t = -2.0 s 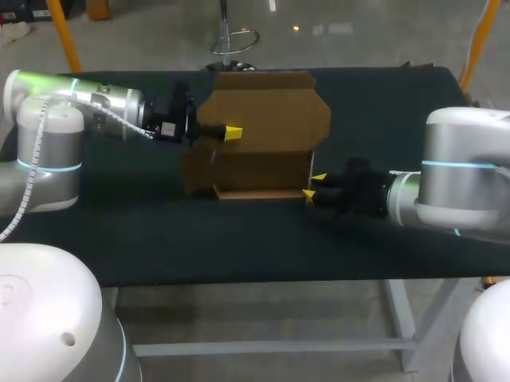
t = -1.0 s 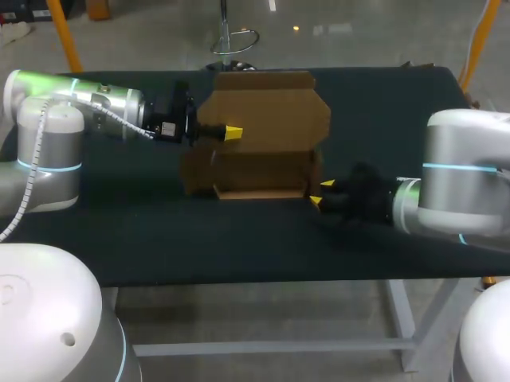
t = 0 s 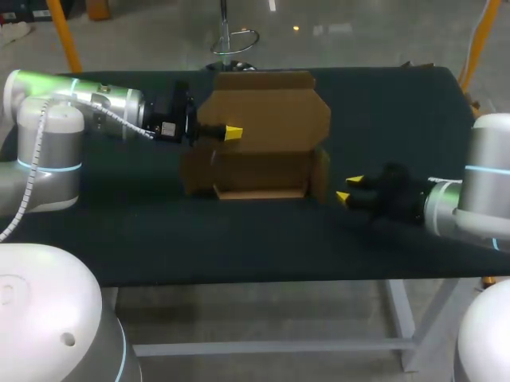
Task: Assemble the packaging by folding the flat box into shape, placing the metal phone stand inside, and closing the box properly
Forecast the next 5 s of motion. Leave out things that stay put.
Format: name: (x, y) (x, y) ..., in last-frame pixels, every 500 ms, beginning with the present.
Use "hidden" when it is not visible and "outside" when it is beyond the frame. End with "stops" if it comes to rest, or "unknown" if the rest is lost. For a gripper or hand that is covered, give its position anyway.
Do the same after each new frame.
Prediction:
robot's right gripper: (349, 188) (351, 186) (346, 182) (337, 179) (322, 182) (316, 184) (332, 187) (351, 179) (337, 170) (326, 168) (318, 172)

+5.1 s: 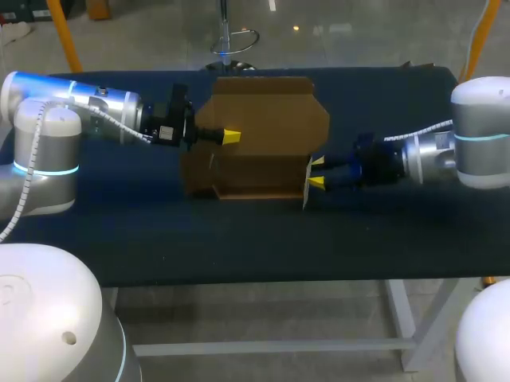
robot's right gripper: (316, 172) (312, 174) (309, 175) (309, 175) (306, 176) (305, 176) (305, 175) (303, 172) (302, 168) (301, 165) (301, 161)

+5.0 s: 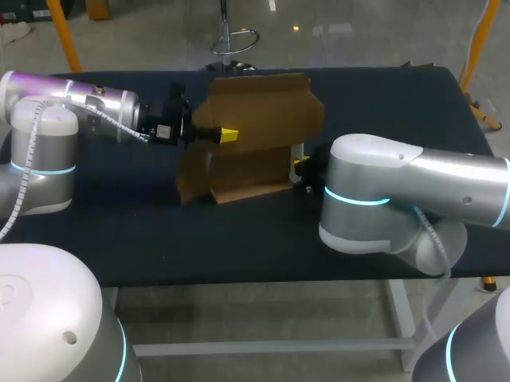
brown cardboard box: (253, 138) (254, 138) (257, 140) (259, 140) (270, 154) (280, 161) (277, 160) (271, 148) (266, 145) (260, 144) (257, 142)
robot's left gripper: (230, 134) (230, 132) (228, 117) (212, 113) (192, 113) (178, 127) (172, 127) (168, 126) (162, 131) (160, 136) (158, 137)
robot's right gripper: (301, 161) (300, 161) (305, 162) (306, 157) (307, 154) (309, 156) (307, 158) (312, 160) (312, 166) (314, 172) (314, 175)

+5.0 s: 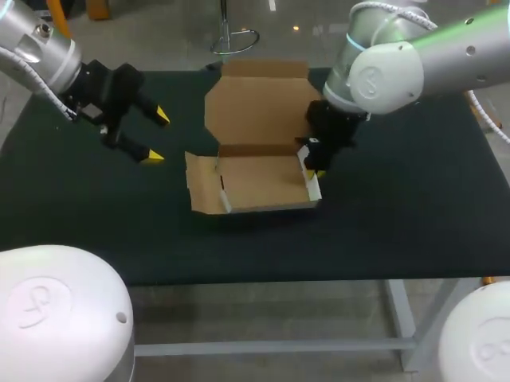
brown cardboard box: (257, 142) (256, 147) (255, 152) (253, 156) stops
robot's left gripper: (158, 137) (158, 148) (159, 153) (162, 157) stops
robot's right gripper: (314, 175) (315, 182) (314, 183) (311, 185) (311, 187) (310, 187) (309, 186) (308, 186) (307, 189) stops

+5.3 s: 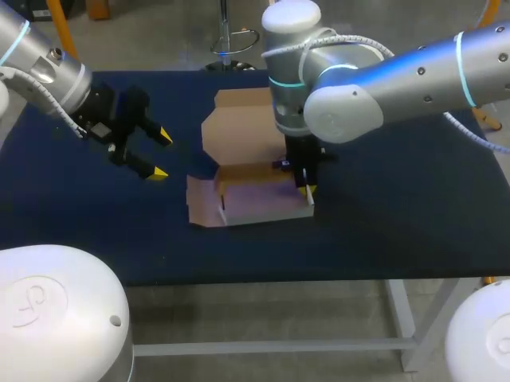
robot's left gripper: (162, 157) (162, 157) (162, 157) (162, 157) (162, 157) (162, 157) (162, 157) (154, 154) (160, 163) (155, 164) (159, 175)

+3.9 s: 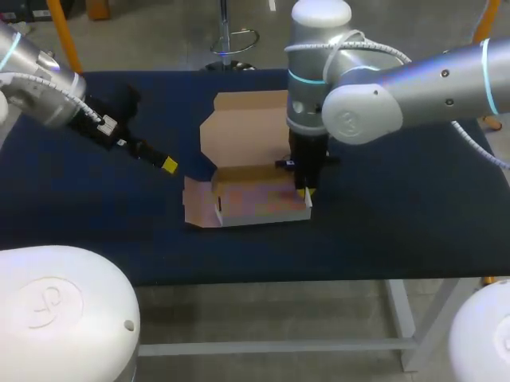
robot's left gripper: (159, 161) (157, 164) (158, 172) (170, 182) (184, 189) (192, 190) (200, 181) (209, 181) (198, 177) (171, 180) (160, 186)

